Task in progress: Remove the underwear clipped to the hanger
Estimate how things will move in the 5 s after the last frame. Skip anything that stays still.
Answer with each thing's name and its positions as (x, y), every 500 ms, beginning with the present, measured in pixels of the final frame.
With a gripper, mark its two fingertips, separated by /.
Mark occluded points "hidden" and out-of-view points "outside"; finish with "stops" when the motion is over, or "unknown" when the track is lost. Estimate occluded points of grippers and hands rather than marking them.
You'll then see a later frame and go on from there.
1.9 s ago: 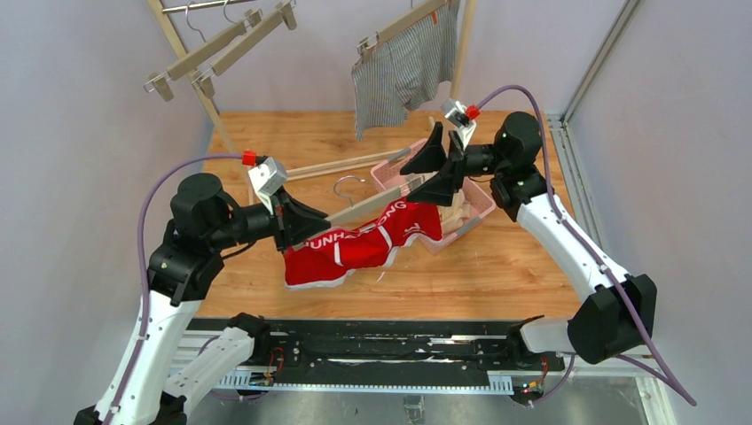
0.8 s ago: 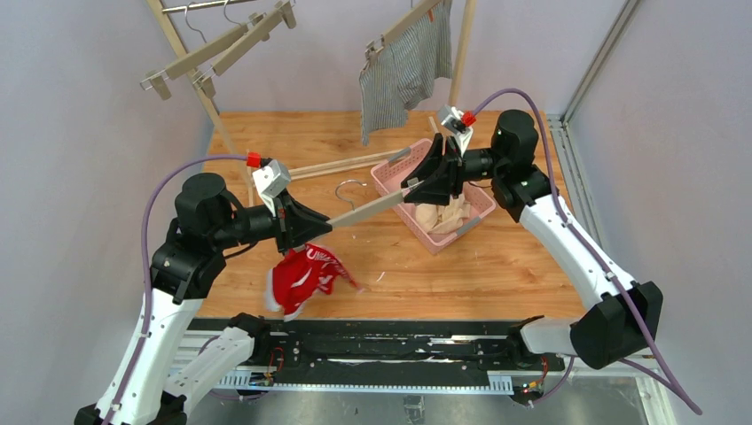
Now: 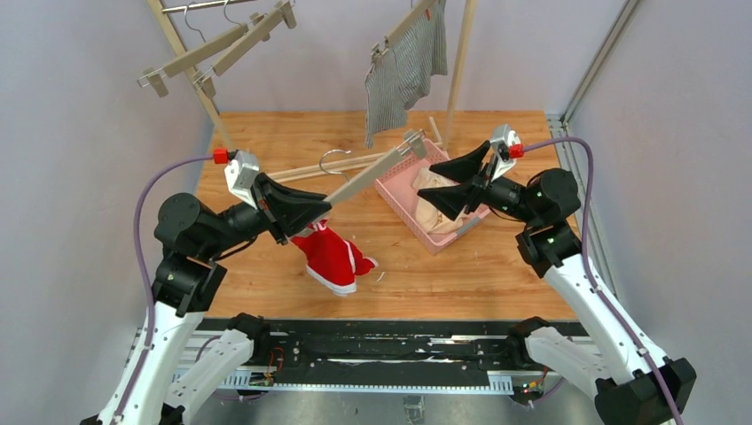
red underwear with white trim: (334, 256) (342, 247) (344, 237) (345, 227) (349, 222) (351, 217) (355, 217) (364, 243) (368, 254) stops
wooden clip hanger: (357, 183) (371, 160) (374, 147) (377, 137) (377, 130) (377, 126) (381, 127) (384, 128) (384, 128) (384, 127) (370, 117)
robot's left gripper: (331, 200)/(331, 200) (345, 175)/(345, 176) (345, 166)/(346, 167) (350, 160)/(350, 161) (350, 154)/(350, 155) (350, 147)/(356, 159) (338, 156)/(351, 175) (343, 178)/(344, 179) (341, 166)/(348, 177) (350, 164)/(353, 168) (353, 166)/(353, 167)
robot's right gripper: (419, 189)/(429, 167) (393, 173)/(403, 143) (388, 138)/(394, 104) (387, 112)/(386, 109) (382, 120)/(383, 105) (378, 118)/(378, 116) (381, 122)/(381, 119) (382, 123)/(382, 121) (382, 123)/(382, 120) (383, 122)/(383, 119) (384, 123)/(383, 111)

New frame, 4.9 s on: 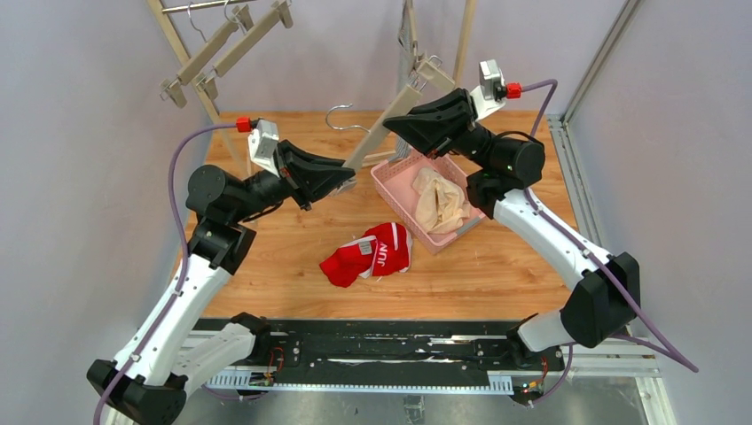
red underwear with white trim: (368, 254) (368, 254) (368, 254) (368, 254) (362, 260) (375, 243) (401, 213) (422, 190) (420, 200) stops
wooden clip hanger: (382, 124) (338, 98) (310, 114) (304, 101) (307, 77) (297, 55) (296, 44) (303, 39) (301, 33) (292, 30) (287, 29)
robot's left gripper: (353, 167)/(354, 168) (325, 148)/(326, 149) (288, 161)/(289, 161) (290, 144)/(290, 144) (300, 104)/(301, 104) (287, 85)/(288, 85) (290, 79)/(291, 79) (294, 68)/(295, 68) (295, 63)/(296, 63) (286, 56)/(287, 56) (283, 58)/(284, 58)
robot's right gripper: (384, 119)/(384, 117) (381, 142)/(389, 120) (368, 240)/(384, 217) (374, 267)/(389, 243) (366, 274)/(377, 260) (383, 242)/(384, 241) (439, 151)/(441, 151) (427, 156)/(429, 155) (419, 194)/(426, 191) (416, 205)/(438, 197) (429, 185)/(454, 177)

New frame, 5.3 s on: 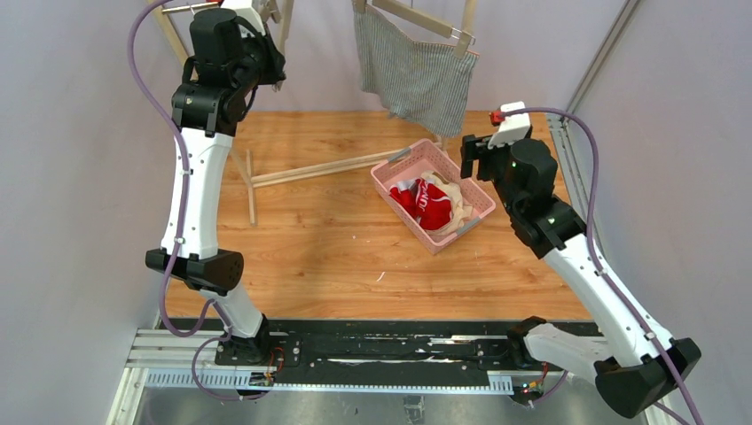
grey striped underwear: (417, 74) (417, 74) (416, 75) (409, 72) (402, 68) (408, 75) (395, 76) (374, 81) (372, 77) (383, 68) (393, 59)
wooden clip hanger: (417, 18) (417, 18) (417, 19) (414, 20) (411, 21) (408, 23) (397, 24) (376, 20) (371, 20) (375, 21) (379, 23)
robot's left gripper: (278, 57)/(281, 57) (270, 58)/(286, 57) (256, 71)/(276, 70) (285, 76)/(299, 78) (327, 66)/(343, 69) (351, 33)/(368, 35) (361, 37)/(380, 40) (362, 22)/(381, 25) (359, 34)/(378, 37) (366, 39)/(374, 40) (369, 41)/(371, 41)
robot's right gripper: (463, 147)/(497, 141) (476, 124)/(510, 118) (460, 102)/(492, 93) (456, 89)/(462, 87) (424, 99)/(425, 99) (392, 115)/(393, 114) (368, 117)/(369, 116) (364, 121)/(365, 120) stops

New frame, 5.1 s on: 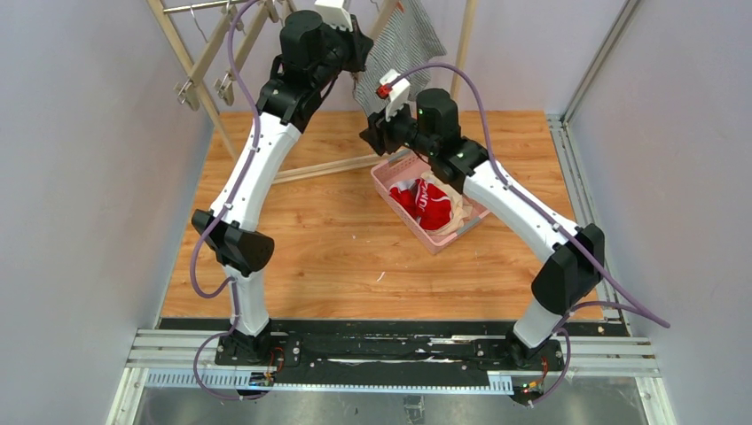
grey striped underwear: (396, 56) (385, 63) (372, 69) (360, 89) (341, 141) (333, 209) (352, 234) (360, 236) (332, 253) (307, 271) (350, 246)
wooden clip hanger: (381, 23) (371, 25) (360, 31) (354, 48) (339, 98) (334, 173) (355, 201) (361, 202) (361, 198) (363, 184) (370, 156)
robot's left gripper: (370, 41)/(371, 41) (367, 36)/(368, 36) (356, 37)/(356, 37) (343, 56)/(344, 56) (331, 123)/(331, 123) (313, 197)/(314, 197) (334, 216)/(334, 217) (336, 213)/(337, 214) (336, 213)/(336, 214) (338, 201)/(338, 202) (346, 181)/(346, 181)
robot's right gripper: (359, 135)/(372, 122) (379, 156)/(401, 136) (384, 164)/(407, 144) (384, 165)/(407, 146) (408, 156)/(432, 139) (426, 163)/(438, 142) (429, 177)/(428, 148) (422, 182)/(418, 160) (413, 178)/(411, 172) (412, 183)/(417, 162) (396, 167)/(397, 142)

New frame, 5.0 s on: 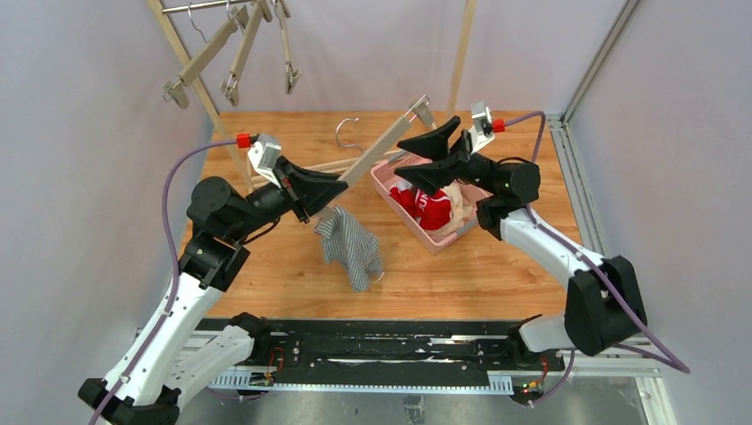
grey striped underwear: (350, 245) (356, 243) (353, 239) (354, 230) (356, 228) (358, 231) (358, 229) (358, 227) (358, 250) (358, 259) (358, 259)
wooden clip hanger: (370, 156) (374, 145) (375, 137) (374, 133) (375, 135) stops
robot's left gripper: (345, 181)/(346, 181) (346, 177)/(346, 178) (349, 172)/(349, 173) (347, 166)/(348, 169) (345, 167)/(352, 180) (340, 184)/(348, 199) (333, 182)/(345, 199) (333, 184)/(341, 194) (335, 184)/(344, 196) (337, 167)/(346, 182) (350, 168)/(354, 176)
robot's right gripper: (396, 168)/(397, 143) (387, 148)/(385, 119) (377, 133)/(374, 112) (373, 124)/(372, 122) (372, 129)/(371, 126) (372, 134)/(371, 131) (372, 133)/(371, 130) (374, 130)/(374, 127) stops

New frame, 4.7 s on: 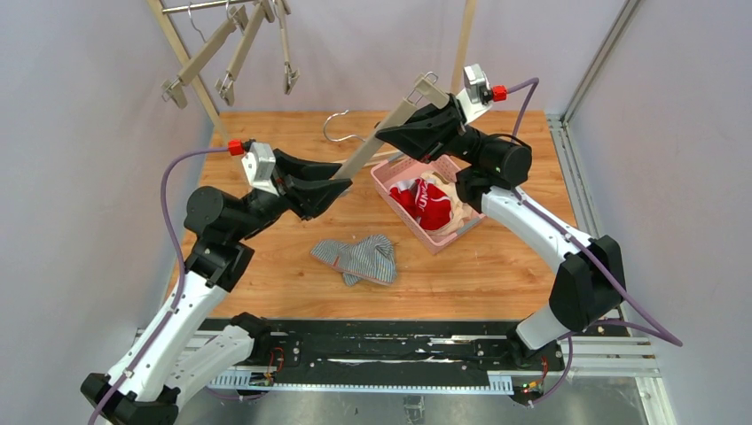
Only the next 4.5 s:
grey striped underwear: (358, 259) (358, 259) (358, 259) (358, 259) (358, 259) (364, 257) (399, 210) (432, 166) (431, 187) (429, 191)
wooden clip hanger: (381, 133) (381, 133) (357, 118) (311, 120) (322, 118) (328, 90) (330, 66) (333, 55) (332, 47) (326, 37)
robot's left gripper: (343, 165)/(351, 179) (353, 173)/(353, 174) (337, 162)/(337, 162) (304, 158)/(305, 158) (308, 153)/(309, 153) (325, 113)/(326, 113) (320, 91)/(321, 92) (325, 80)/(325, 80) (324, 74)/(325, 74) (321, 64)/(322, 64)
robot's right gripper: (377, 128)/(377, 125) (378, 129)/(377, 126) (377, 155)/(378, 134) (360, 231)/(375, 209) (362, 275)/(376, 254) (369, 278)/(370, 276) (405, 173)/(407, 172) (435, 158)/(437, 157) (423, 200)/(441, 192) (439, 183)/(464, 173)

